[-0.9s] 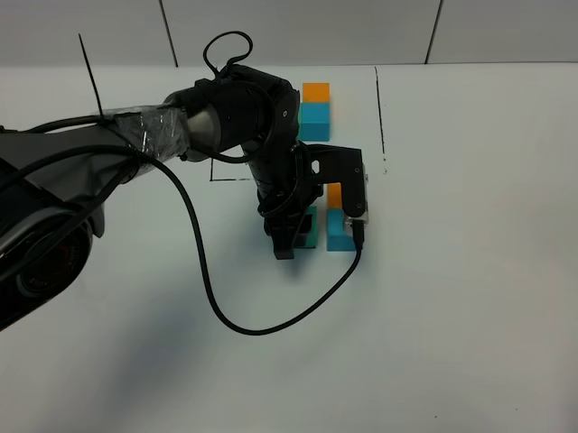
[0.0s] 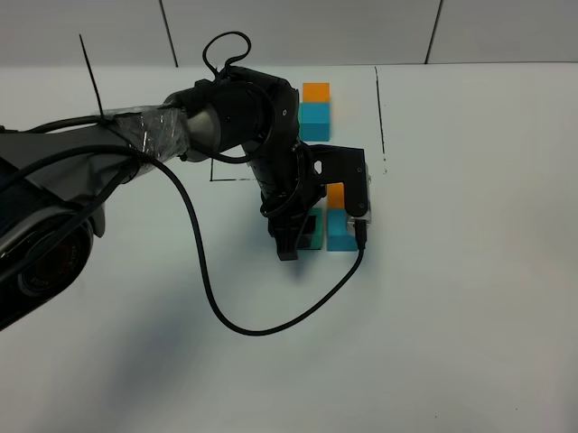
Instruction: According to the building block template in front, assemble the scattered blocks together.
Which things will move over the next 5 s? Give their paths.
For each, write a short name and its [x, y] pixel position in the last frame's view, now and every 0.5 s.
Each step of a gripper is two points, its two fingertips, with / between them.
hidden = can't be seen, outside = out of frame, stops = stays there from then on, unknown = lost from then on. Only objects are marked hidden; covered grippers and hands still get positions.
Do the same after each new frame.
black robot gripper: [303, 244]/[304, 217] [303, 244]/[304, 217] [305, 244]/[306, 217] [307, 244]/[307, 217] [308, 246]/[309, 216] [309, 253]/[309, 211] [307, 223]/[306, 181] [180, 139]/[185, 105] [53, 103]/[58, 70] outside outside

